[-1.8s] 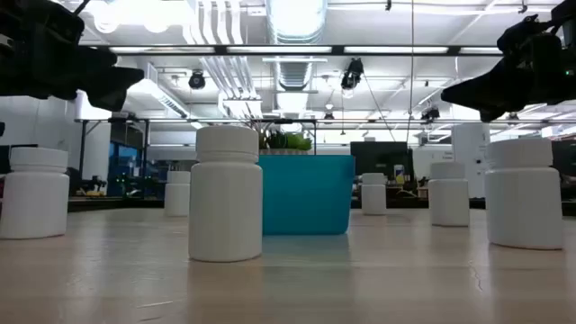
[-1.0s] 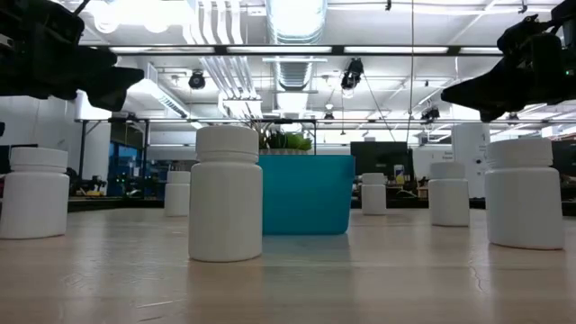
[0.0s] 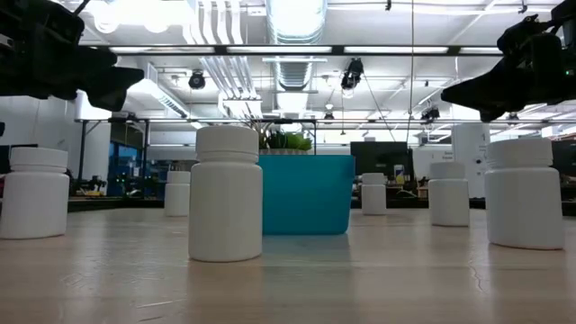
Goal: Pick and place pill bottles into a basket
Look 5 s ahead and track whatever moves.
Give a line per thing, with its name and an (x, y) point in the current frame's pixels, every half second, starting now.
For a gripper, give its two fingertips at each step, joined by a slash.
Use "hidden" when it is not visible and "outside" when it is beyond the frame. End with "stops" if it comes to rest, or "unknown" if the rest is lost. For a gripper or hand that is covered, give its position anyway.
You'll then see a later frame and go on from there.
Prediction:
robot's left gripper: (137, 77)/(112, 64) (137, 77)/(112, 64) (137, 77)/(112, 64) (137, 77)/(112, 64) (137, 77)/(112, 64) (137, 75)/(113, 61) (132, 4)/outside outside outside outside outside
robot's right gripper: (443, 94)/(441, 96) (443, 94)/(441, 96) (443, 94)/(441, 96) (443, 94)/(441, 96) (443, 94)/(441, 96) (443, 94)/(441, 96) (442, 65)/(441, 71) (462, 2)/(458, 10) outside outside outside

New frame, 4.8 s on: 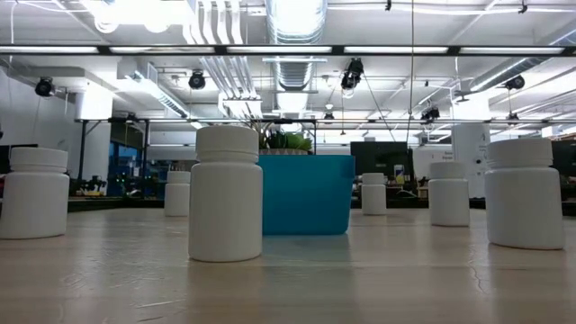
robot's right gripper: outside outside outside outside outside outside outside (447, 8)/(438, 23) (450, 43)/(434, 67) (455, 101)/(438, 116) (456, 141)/(440, 151)

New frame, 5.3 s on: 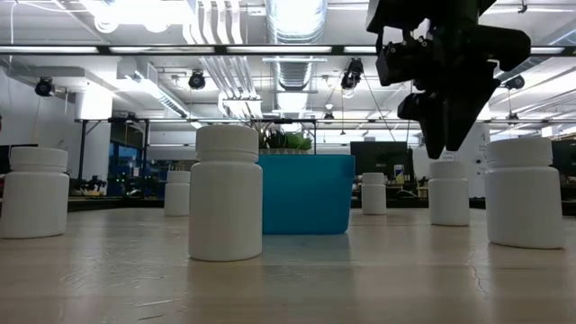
white pill bottle: (448, 193) (448, 193) (448, 193) (448, 193) (450, 193) (448, 185) (438, 157) (423, 109) (402, 72) (355, 44) (310, 34)
robot's right gripper: (448, 151)/(432, 160) (448, 162)/(431, 169) (448, 175)/(431, 180) (448, 176)/(432, 180) (448, 175)/(435, 180) (451, 172)/(438, 176) (440, 139)/(427, 145) (416, 89)/(405, 97) (408, 53)/(399, 63) (344, 17)/(342, 28) (316, 14)/(316, 25)

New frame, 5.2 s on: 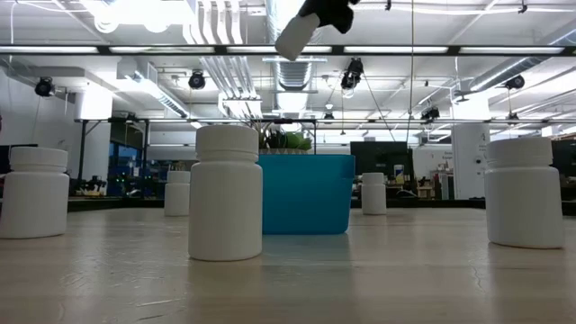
white pill bottle: (297, 36) (276, 50) (287, 82) (300, 114) (307, 141) (302, 156) (299, 162) hidden hidden hidden hidden
robot's right gripper: (299, 16)/(299, 27) (278, 29)/(279, 40) (291, 68)/(289, 77) (293, 89)/(289, 97) (296, 119)/(291, 125) (299, 144)/(294, 147) (296, 144)/(291, 148) (301, 146)/(295, 150) (314, 163)/(308, 166) (308, 162)/(302, 165) (309, 163)/(302, 166)

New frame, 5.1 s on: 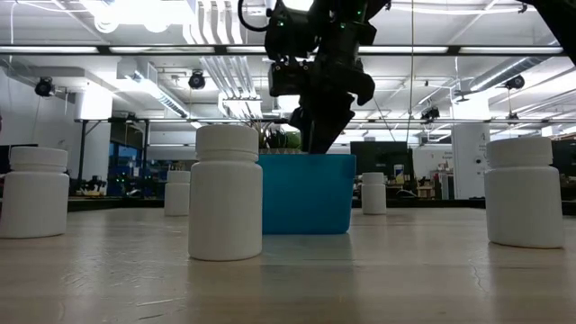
robot's right gripper: (310, 164)/(303, 167) (315, 165)/(307, 169) (312, 162)/(306, 165) (305, 122)/(299, 129) (302, 69)/(298, 79) (315, 32)/(312, 47) outside outside outside/(418, 8) outside/(450, 39) (527, 52)/(493, 92)

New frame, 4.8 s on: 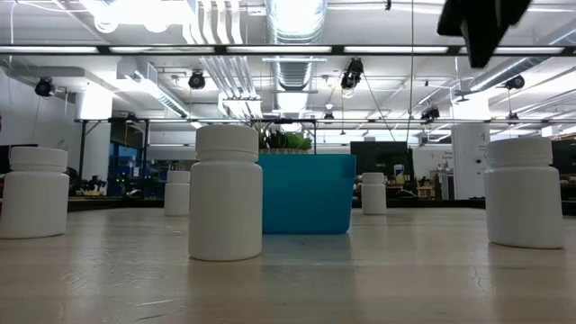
white pill bottle: (523, 193) (523, 193) (523, 193) (525, 193) (522, 187) (492, 162) (456, 131) (399, 112) (350, 100) (304, 89) (308, 93)
robot's right gripper: (511, 28)/(482, 68) (532, 81)/(498, 115) (542, 137)/(500, 158) (538, 162)/(500, 178) (530, 161)/(505, 174) (496, 142)/(477, 156) (451, 104)/(441, 116) (398, 91)/(390, 101) (333, 72)/(330, 82) (303, 69)/(300, 80) (305, 66)/(302, 78)

